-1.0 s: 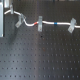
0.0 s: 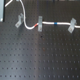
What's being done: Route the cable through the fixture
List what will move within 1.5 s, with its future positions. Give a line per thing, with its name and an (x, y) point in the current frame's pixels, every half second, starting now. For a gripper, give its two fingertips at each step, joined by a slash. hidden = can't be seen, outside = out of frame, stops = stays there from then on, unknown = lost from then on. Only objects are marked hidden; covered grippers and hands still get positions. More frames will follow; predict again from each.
white cable: (34, 26) (33, 28) (32, 30) (32, 31)
robot gripper: (18, 1)/(18, 0) (18, 5)/(19, 4) (19, 9)/(20, 8) (20, 12)/(21, 11)

